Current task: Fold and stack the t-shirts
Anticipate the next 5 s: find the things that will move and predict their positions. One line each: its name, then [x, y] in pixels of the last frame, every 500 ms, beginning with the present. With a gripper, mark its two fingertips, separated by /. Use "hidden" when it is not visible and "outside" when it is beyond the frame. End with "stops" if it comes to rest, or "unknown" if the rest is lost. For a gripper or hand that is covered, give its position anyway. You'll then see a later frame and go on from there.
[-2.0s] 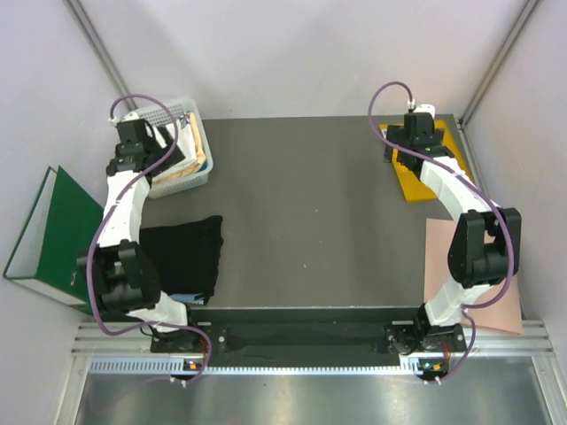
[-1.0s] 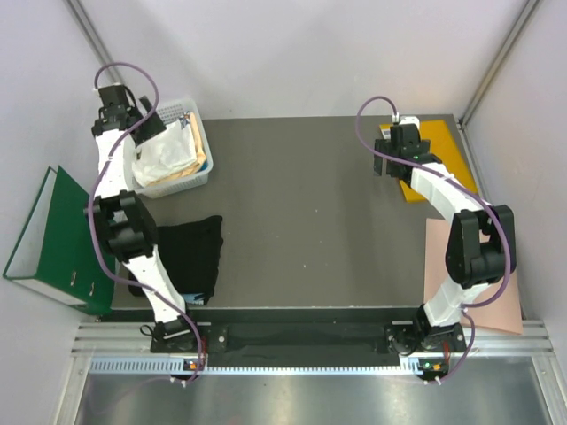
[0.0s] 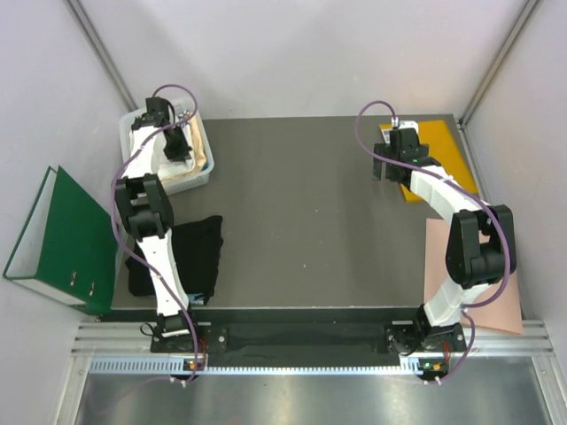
white t-shirt with daisy print: [165, 154] [147, 149] [233, 132] [319, 154] [296, 187] [280, 180] [302, 186] [342, 193] [328, 205] stops
white plastic basket: [166, 148] [165, 151] [166, 150] [166, 150] [166, 150] [166, 150] [166, 150] [166, 150] [166, 150] [163, 149] [152, 149]
pale orange t-shirt: [175, 156] [175, 158] [175, 157] [175, 157] [175, 157] [175, 157] [175, 157] [175, 157] [175, 157] [171, 157] [157, 160]
robot's left gripper: [188, 160]/[189, 160] [160, 143]/[160, 143] [246, 101]/[246, 101] [290, 140]/[291, 140] [257, 195]/[261, 194] [242, 180]/[242, 179] [299, 188]/[300, 188] [333, 155]/[333, 155] [273, 179]/[296, 180] [234, 167]/[234, 167] [202, 183]/[222, 174]
robot's right gripper: [382, 173]/[412, 174] [379, 174]/[409, 174] [379, 173]/[409, 175] [409, 169]/[439, 178] [412, 174]/[441, 184] [411, 178]/[440, 188] [408, 176]/[438, 185] [406, 175]/[435, 184] [405, 176]/[435, 184] [404, 178]/[433, 186] [398, 179]/[427, 187]

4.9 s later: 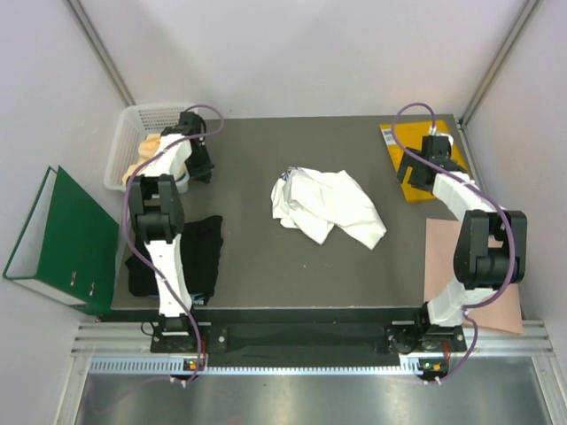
white t-shirt with daisy print: [328, 205] [328, 205] [328, 205] [330, 203] [345, 189] [361, 174] [308, 197] [289, 217] [286, 221] stops
robot's left gripper: [208, 182]/[208, 182] [245, 184]/[263, 178] [264, 215]/[278, 210] [274, 216]/[274, 216] [251, 142]/[251, 142] [380, 123]/[380, 123] [260, 112]/[260, 112] [226, 212]/[226, 212] [216, 226]/[216, 226] [213, 226]/[213, 226] [210, 221]/[210, 221]
robot's right gripper: [402, 179]/[431, 187] [394, 181]/[423, 188] [394, 181]/[423, 188] [393, 182]/[422, 189] [397, 177]/[426, 183] [441, 178]/[469, 192] [431, 183]/[459, 197] [393, 188]/[421, 196] [331, 195]/[355, 198] [314, 199]/[333, 200] [322, 202]/[322, 202]

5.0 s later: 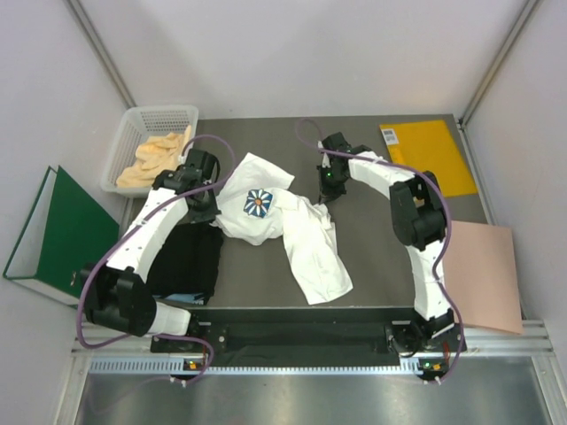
white t-shirt with daisy print: [285, 222] [293, 218] [300, 214] [299, 216] [297, 219] [297, 219] [297, 219] [297, 219] [295, 217] [285, 206] [308, 216]
robot's left gripper: [210, 221]/[210, 221] [209, 204]/[209, 204] [200, 267]/[232, 259] [221, 187]/[249, 179] [237, 175]/[250, 172] [243, 180]/[243, 180] [218, 164]/[241, 157] [216, 188]/[240, 178] [235, 180]/[235, 180] [221, 137]/[221, 137] [246, 208]/[246, 208]
robot's right gripper: [322, 202]/[322, 202] [380, 156]/[380, 156] [386, 156]/[386, 156] [380, 166]/[380, 166] [377, 173]/[377, 173] [379, 172]/[379, 172] [378, 178]/[378, 178] [377, 181]/[377, 181] [377, 183]/[377, 183] [377, 172]/[377, 172] [382, 153]/[382, 153]

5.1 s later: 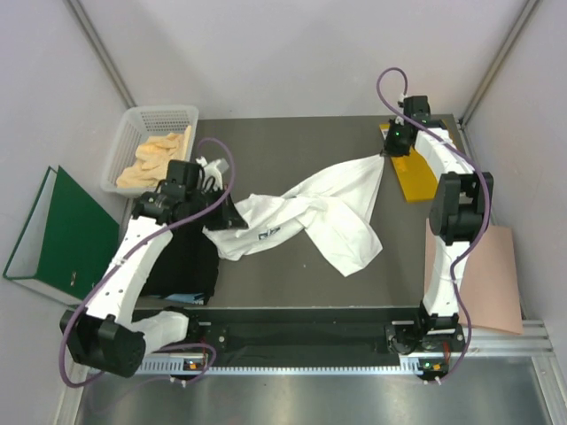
white t-shirt with daisy print: [312, 218] [305, 234] [303, 237] [303, 237] [300, 237] [295, 231] stops
robot's left gripper: [247, 225]/[247, 225] [225, 266]/[254, 265] [226, 246]/[255, 245] [222, 261]/[246, 257] [235, 251]/[235, 251] [230, 177]/[230, 177] [229, 196]/[258, 188] [222, 193]/[250, 185] [230, 207]/[251, 202] [252, 213]/[252, 213] [248, 241]/[279, 240]
robot's right gripper: [383, 154]/[383, 154] [384, 157]/[384, 157] [384, 171]/[384, 171] [382, 170]/[382, 170] [381, 171]/[381, 171] [381, 170]/[381, 170] [380, 167]/[380, 167] [379, 169]/[379, 169] [378, 169]/[378, 169] [378, 174]/[378, 174] [377, 175]/[377, 175]

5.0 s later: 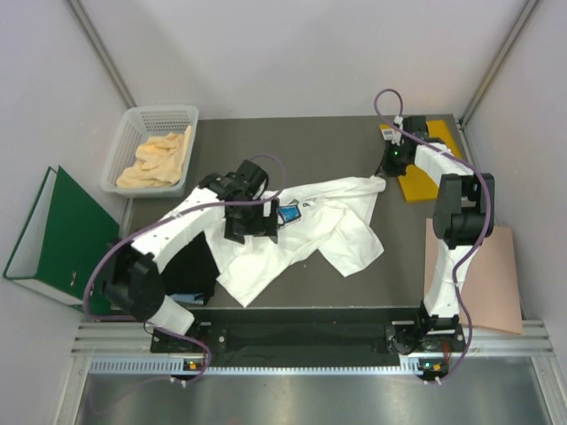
white t-shirt with daisy print: [292, 232] [292, 232] [292, 232] [298, 216] [307, 191] [308, 199] stops
robot's left gripper: [245, 242]/[276, 241] [221, 253]/[249, 243] [238, 247]/[247, 244] [237, 189]/[237, 189] [235, 162]/[235, 162] [234, 207]/[251, 200] [243, 187]/[243, 187] [236, 177]/[252, 171] [237, 209]/[253, 202] [240, 213]/[254, 205] [245, 214]/[248, 213]
robot's right gripper: [377, 175]/[377, 175] [375, 175]/[375, 175] [375, 175]/[375, 175] [376, 173]/[376, 173] [384, 133]/[384, 133] [382, 151]/[382, 151] stops

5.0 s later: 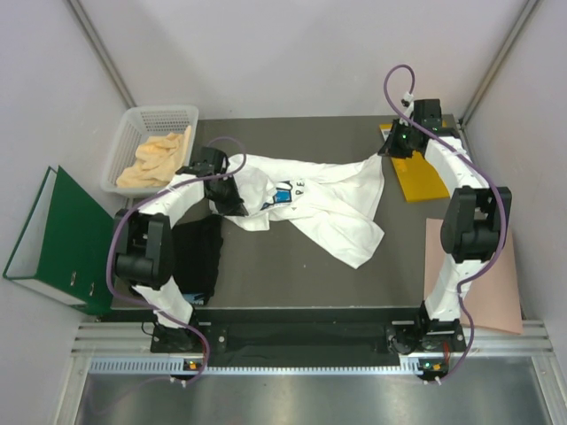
white t-shirt with daisy print: [308, 199] [305, 198] [300, 183] [309, 145] [299, 147] [314, 196] [300, 224] [305, 215] [306, 215] [307, 224] [308, 228]
robot's left gripper: [246, 214]/[247, 214] [242, 180]/[242, 180] [229, 133]/[229, 133] [200, 67]/[200, 67] [134, 55]/[134, 55] [178, 27]/[178, 27] [236, 116]/[236, 116] [231, 112]/[231, 112] [231, 137]/[231, 137] [238, 176]/[238, 176] [233, 204]/[233, 204]
robot's right gripper: [381, 153]/[381, 153] [381, 153]/[381, 153] [388, 135]/[388, 135] [435, 47]/[435, 47] [487, 73]/[487, 73] [487, 72]/[487, 72] [391, 133]/[391, 133] [396, 117]/[396, 117] [393, 153]/[393, 153] [391, 168]/[391, 168] [394, 184]/[394, 184]

